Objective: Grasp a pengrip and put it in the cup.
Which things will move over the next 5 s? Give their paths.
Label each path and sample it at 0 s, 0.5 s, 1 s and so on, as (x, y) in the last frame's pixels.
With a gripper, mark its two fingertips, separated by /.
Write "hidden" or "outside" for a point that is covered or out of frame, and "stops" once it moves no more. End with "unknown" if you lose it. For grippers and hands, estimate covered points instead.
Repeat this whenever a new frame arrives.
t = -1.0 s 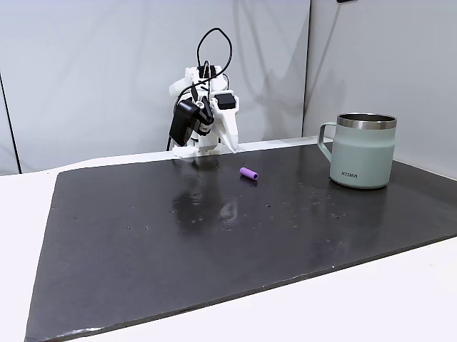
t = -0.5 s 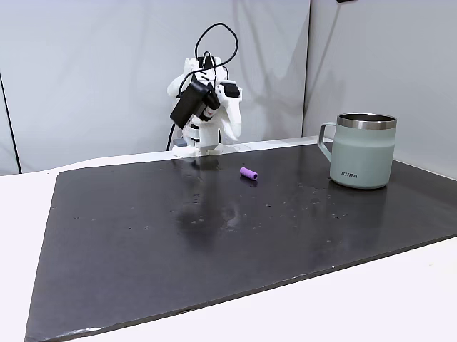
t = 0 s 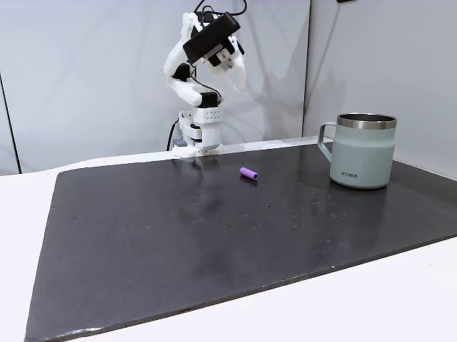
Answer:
purple pen grip: (248, 173) (248, 173) (248, 173) (248, 173) (249, 173) (251, 167) (254, 156) (266, 137) (311, 86) (350, 85) (361, 83)
white robot gripper: (238, 93)/(243, 90) (248, 94)/(263, 96) (238, 124)/(251, 124) (234, 156)/(249, 155) (239, 173)/(254, 170) (244, 171)/(258, 168) (249, 161)/(260, 157) (263, 142)/(270, 138) (308, 92)/(316, 88) (347, 88)/(355, 85) (357, 85)/(366, 83)

